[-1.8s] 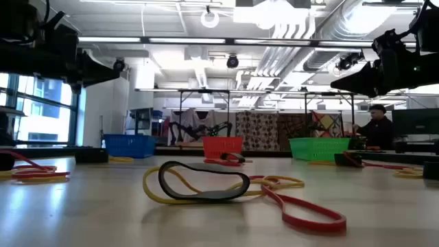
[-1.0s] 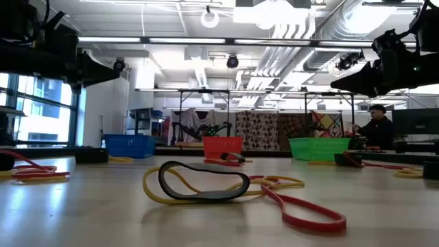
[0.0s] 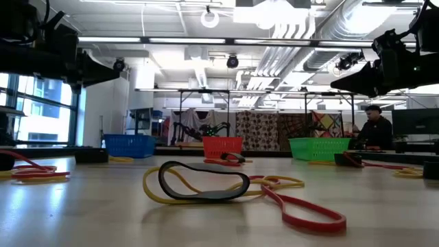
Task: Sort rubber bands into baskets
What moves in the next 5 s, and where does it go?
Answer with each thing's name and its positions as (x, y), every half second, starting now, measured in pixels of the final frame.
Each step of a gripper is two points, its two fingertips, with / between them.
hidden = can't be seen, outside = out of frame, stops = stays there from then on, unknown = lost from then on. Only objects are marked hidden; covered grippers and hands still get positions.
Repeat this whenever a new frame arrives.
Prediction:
robot's right gripper: (331, 87)/(331, 87) (331, 87)/(331, 87) (331, 87)/(331, 87) (331, 87)/(331, 87) (331, 87)/(331, 87) (330, 71)/(330, 71) (327, 57)/(327, 57) (318, 55)/(318, 55) (336, 35)/(336, 35) (437, 15)/(437, 15) outside

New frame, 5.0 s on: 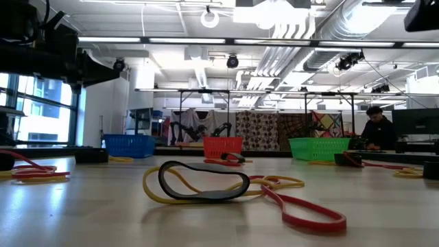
yellow rubber band: hidden hidden hidden hidden hidden hidden (403, 73) (324, 37) (274, 17) (271, 22) (283, 29)
robot's right gripper: outside outside outside outside outside outside (407, 70)/(407, 70) (299, 27)/(299, 27) (270, 8)/(270, 8) (275, 12)/(275, 12) (287, 23)/(287, 23)

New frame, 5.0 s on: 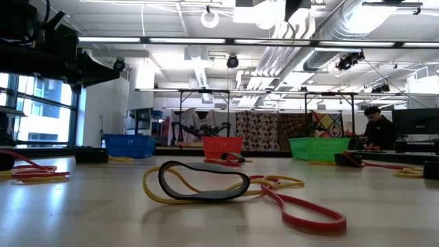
yellow rubber band: (283, 29) (292, 38) (298, 54) (304, 84) (311, 115) hidden hidden hidden hidden hidden hidden
robot's right gripper: (287, 23)/(287, 23) (294, 33)/(294, 33) (298, 47)/(298, 47) (291, 69)/(291, 69) (309, 103)/(309, 103) (313, 134)/(313, 134) (312, 148)/(312, 148) (309, 147)/(315, 147) (320, 126)/(320, 126) (318, 121)/(319, 121) (283, 114)/(283, 114)

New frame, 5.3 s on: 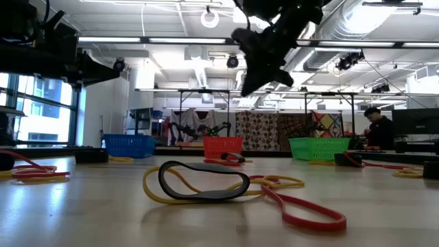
wide black rubber band: (91, 156) (91, 156) (91, 156) (91, 156) (91, 156) (91, 156) (91, 156) (91, 156) (91, 156) (108, 141) (136, 116)
robot's left gripper: (119, 75)/(120, 75) (120, 74)/(120, 74) (119, 73)/(119, 73) (116, 87)/(116, 86) (115, 90)/(115, 90) (112, 109)/(111, 108) (104, 143)/(102, 144) (96, 160)/(92, 164) (94, 160)/(94, 161) (110, 147)/(110, 147) (148, 112)/(148, 112)
robot's right gripper: (241, 96)/(241, 96) (221, 94)/(221, 94) (222, 88)/(222, 88) stops

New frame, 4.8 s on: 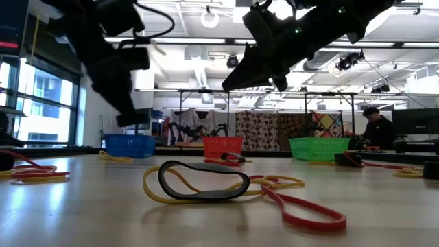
wide black rubber band: (133, 119) (142, 112) (155, 109) (186, 113) (209, 123) (217, 133) (217, 138) (217, 139) (220, 138) (214, 122) (217, 114)
robot's left gripper: (139, 121)/(139, 121) (151, 109)/(152, 109) (160, 109)/(160, 108) (194, 114)/(194, 114) (211, 126)/(212, 126) (224, 130)/(224, 130) (218, 144)/(218, 144) (222, 142)/(222, 142) (221, 141)/(222, 141) (216, 118)/(216, 118) (219, 116)/(219, 116)
robot's right gripper: (224, 87)/(224, 87) (223, 100)/(223, 100) (215, 118)/(215, 118) (213, 114)/(213, 114) (237, 102)/(237, 102) (245, 109)/(245, 109) (246, 110)/(246, 110) stops

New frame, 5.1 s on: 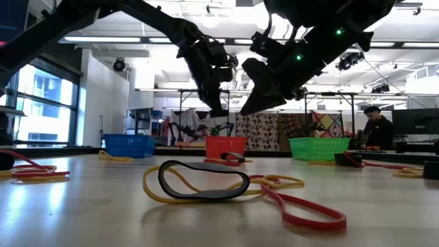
wide black rubber band: (219, 113) (221, 128) hidden hidden hidden hidden hidden hidden hidden hidden hidden
robot's left gripper: (221, 114)/(221, 114) (222, 132)/(222, 132) (221, 143)/(221, 143) (221, 146)/(221, 146) (223, 145)/(223, 145) (223, 136)/(223, 136) (243, 102)/(243, 102) (250, 107)/(250, 107) (221, 88)/(221, 88) (189, 74)/(189, 74) (183, 79)/(183, 79)
robot's right gripper: (243, 114)/(243, 114) (254, 121)/(254, 121) (253, 120)/(253, 120) (253, 120)/(253, 120) (253, 120)/(253, 120) (253, 120)/(253, 120) (253, 114)/(253, 114) (252, 113)/(252, 113) (248, 116)/(248, 116) (249, 122)/(250, 122) (250, 108)/(253, 115)

